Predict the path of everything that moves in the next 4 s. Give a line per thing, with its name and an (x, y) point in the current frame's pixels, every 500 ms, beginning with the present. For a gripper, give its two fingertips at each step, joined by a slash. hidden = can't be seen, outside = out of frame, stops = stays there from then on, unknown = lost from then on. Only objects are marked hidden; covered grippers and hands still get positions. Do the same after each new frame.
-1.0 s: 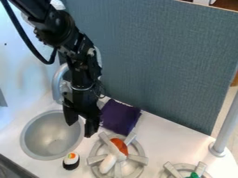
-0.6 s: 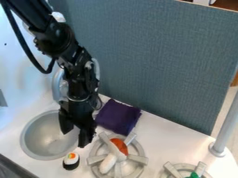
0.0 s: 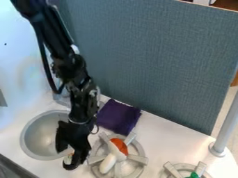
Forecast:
toy sushi roll: (71, 161) (71, 158) (74, 146) (95, 141) (124, 154) hidden hidden hidden hidden
black robot gripper: (61, 151)/(75, 165) (61, 156)/(75, 170) (66, 146)/(77, 156) (90, 143)/(100, 150) (119, 155)/(130, 163) outside outside outside (116, 137)/(134, 152)

